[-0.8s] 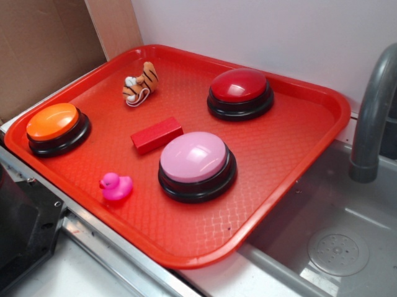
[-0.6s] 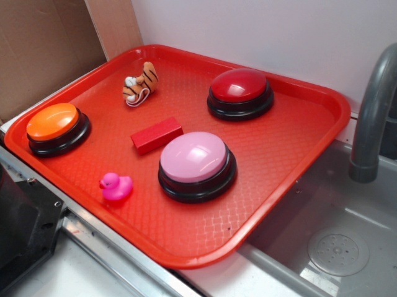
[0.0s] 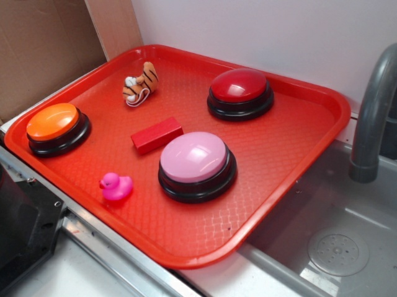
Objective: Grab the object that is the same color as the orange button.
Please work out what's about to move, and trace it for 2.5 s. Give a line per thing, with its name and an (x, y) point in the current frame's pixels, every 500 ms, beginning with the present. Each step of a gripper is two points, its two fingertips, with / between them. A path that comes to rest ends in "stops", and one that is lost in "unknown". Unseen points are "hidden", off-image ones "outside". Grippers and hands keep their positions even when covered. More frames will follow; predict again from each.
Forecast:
robot's right gripper: outside outside (101, 15)/(127, 29) (120, 63)/(143, 77) (131, 83)/(153, 97) (137, 95)/(154, 105)

